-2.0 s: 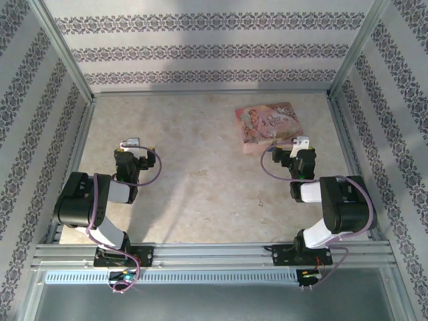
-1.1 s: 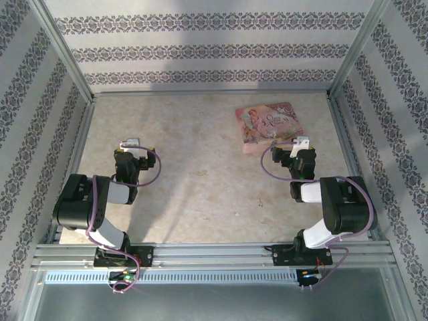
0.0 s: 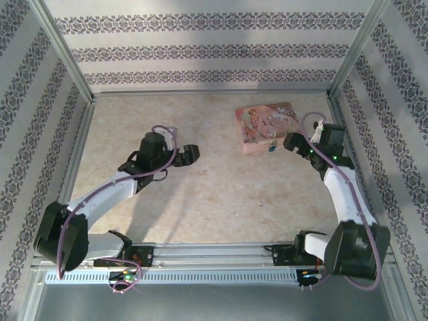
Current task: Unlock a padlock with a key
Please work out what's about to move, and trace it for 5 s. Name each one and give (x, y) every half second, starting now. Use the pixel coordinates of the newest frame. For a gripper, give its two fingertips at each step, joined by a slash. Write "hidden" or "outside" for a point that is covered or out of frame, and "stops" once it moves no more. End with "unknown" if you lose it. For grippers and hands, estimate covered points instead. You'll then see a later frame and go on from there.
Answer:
pink illustrated tin box: (269, 127) (269, 127) (269, 127) (268, 127) (248, 134) (225, 144) (219, 148) stops
small blue padlock: (273, 148) (273, 148) (271, 148) (269, 148) (248, 156) (217, 165) (212, 169) stops
robot's left gripper: (179, 150)/(198, 148) (220, 152)/(237, 149) (235, 141)/(252, 136) (240, 137)/(256, 132) (219, 140)/(236, 134) (196, 144)/(214, 137) (187, 146)/(205, 139) (163, 140)/(182, 134) (150, 160)/(170, 153) stops
robot's right gripper: (291, 138)/(312, 147) (296, 121)/(313, 133) (289, 113)/(305, 124) (280, 115)/(296, 125) (259, 131)/(277, 138) (234, 150)/(252, 154) (230, 153)/(249, 157) (257, 167)/(274, 169) (255, 199)/(267, 198) (255, 200)/(263, 200) (258, 202)/(262, 202)

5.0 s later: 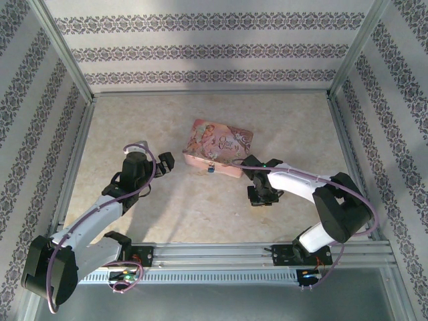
robot's left gripper: (149, 161)/(169, 154) (149, 161)/(169, 154) (148, 162)/(168, 155) (159, 162)/(176, 154) (179, 164)/(185, 148) (190, 158)/(186, 141) (199, 157)/(194, 142) (198, 155)/(193, 143) (196, 153)/(194, 148) stops
robot's right gripper: (258, 202)/(262, 202) (259, 203)/(262, 203) (261, 203)/(261, 203) (258, 186)/(258, 186) (236, 165)/(236, 165) (206, 153)/(206, 153) (191, 147)/(191, 147) (189, 149)/(189, 149) (190, 152)/(191, 152) (194, 153)/(194, 153) (196, 153)/(196, 153)

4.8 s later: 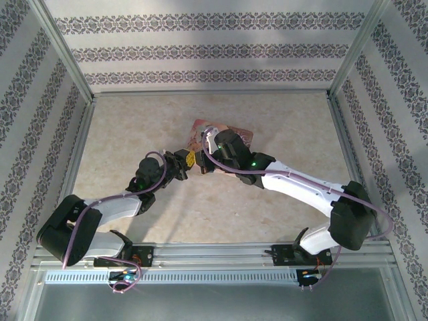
small metal key: hidden hidden (192, 139) (198, 142) (200, 144) (200, 144) (200, 144) (204, 151) (221, 152) (226, 154) (224, 154)
robot's left gripper: (195, 152)/(195, 151) (196, 149)/(196, 149) (186, 130)/(187, 130) (200, 136)/(200, 136) (201, 136)/(201, 136) (201, 136)/(201, 136) (201, 136)/(201, 136) (182, 134)/(191, 137) (165, 152)/(184, 155) (174, 171)/(193, 171) (180, 171)/(198, 171)
robot's right gripper: (195, 153)/(195, 153) (200, 154)/(203, 152) (214, 147)/(223, 144) (202, 153)/(207, 149) (196, 150)/(200, 148) (195, 150)/(197, 148) (196, 148)/(196, 148) (202, 153)/(202, 153) (226, 156)/(226, 156) stops

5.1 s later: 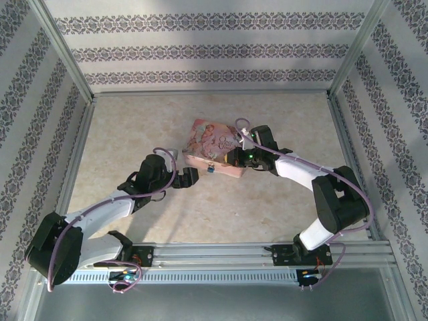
small metal key: (224, 154) (215, 156) (215, 156) (215, 156) (215, 156) (215, 156) (215, 156) (215, 156) (215, 158) (223, 167) (222, 183)
robot's left gripper: (181, 171)/(198, 171) (186, 175)/(202, 174) (194, 171)/(207, 171) (201, 168)/(211, 169) (204, 167)/(212, 168) (205, 168)/(212, 168) (208, 169)/(214, 170) (208, 168)/(213, 168) (208, 168)/(211, 168) (210, 169)/(213, 169) (212, 169)/(216, 168)
robot's right gripper: (226, 157)/(226, 157) (218, 159)/(218, 159) (217, 159)/(217, 159) (217, 160)/(218, 160) (217, 159)/(218, 159) (217, 159)/(218, 159) (217, 159)/(218, 159) (218, 159)/(218, 159) (218, 160)/(218, 160) (227, 168)/(227, 168) (225, 185)/(225, 185)

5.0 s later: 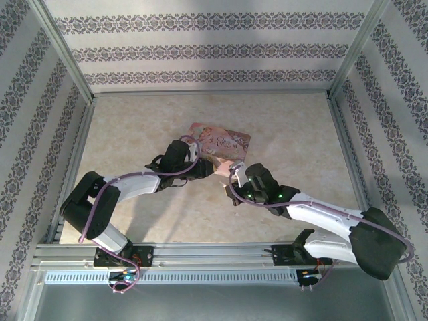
small metal key: (222, 183) (222, 182) (220, 178) (218, 174) (217, 172) (217, 172) (217, 171) (216, 171) (215, 170) stops
robot's right gripper: (225, 185)/(225, 185) (225, 183)/(225, 183) (221, 182)/(222, 182) (220, 177)/(220, 177) (220, 176)/(220, 176) (220, 175)/(220, 175) (221, 172)/(221, 172) (220, 172)/(220, 172) (217, 172)/(217, 172) (217, 170)/(217, 170) (214, 166)/(215, 166)

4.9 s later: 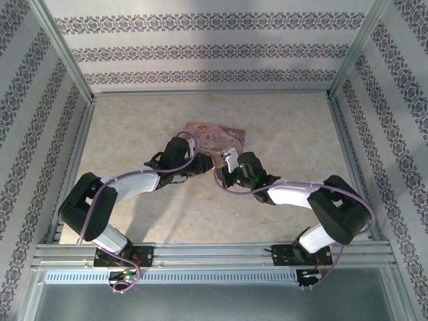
small metal key: (215, 167) hidden hidden hidden hidden hidden (210, 177) stops
robot's left gripper: (212, 165)/(215, 164) (212, 163)/(215, 161) (212, 166)/(216, 165) (213, 172)/(216, 170) (208, 175)/(216, 171) (185, 170)/(193, 165) (188, 175)/(193, 170) (190, 175)/(195, 169) (199, 175)/(202, 169) (207, 173)/(209, 168) (208, 170)/(209, 167)
robot's right gripper: (215, 167)/(215, 167) (214, 165)/(214, 165) (215, 169)/(215, 169) (215, 174)/(216, 174) (214, 174)/(214, 174) (212, 175)/(212, 175) (210, 176)/(210, 176) stops

